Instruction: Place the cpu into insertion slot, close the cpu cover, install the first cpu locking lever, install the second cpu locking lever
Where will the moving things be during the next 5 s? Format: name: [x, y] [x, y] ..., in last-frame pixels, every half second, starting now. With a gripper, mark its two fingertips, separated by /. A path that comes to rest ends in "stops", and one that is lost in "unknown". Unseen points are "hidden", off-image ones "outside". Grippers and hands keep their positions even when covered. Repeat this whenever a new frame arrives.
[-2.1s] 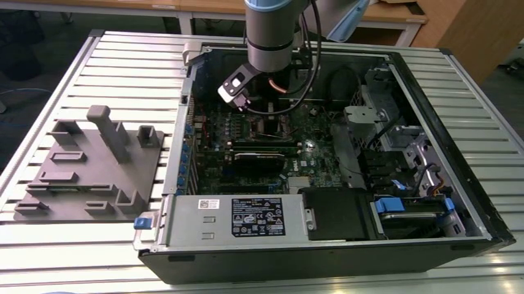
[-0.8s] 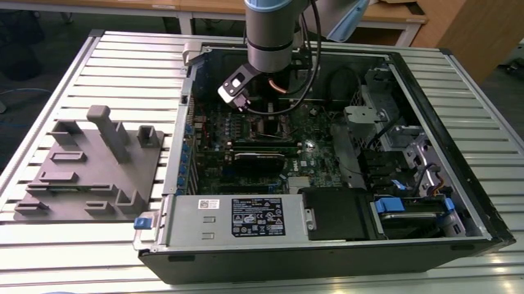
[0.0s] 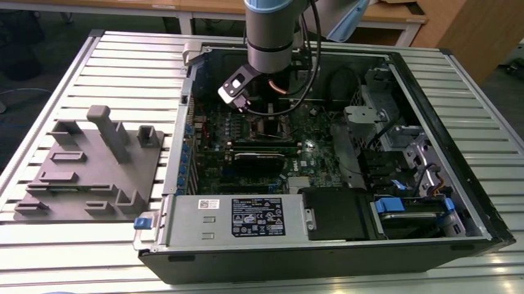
gripper: [269, 139]/[268, 122] [269, 137]/[268, 120] [269, 135]/[268, 119] [269, 135]/[268, 118] [269, 135]/[268, 119] [269, 131]/[269, 123] [269, 128]/[269, 126] stops

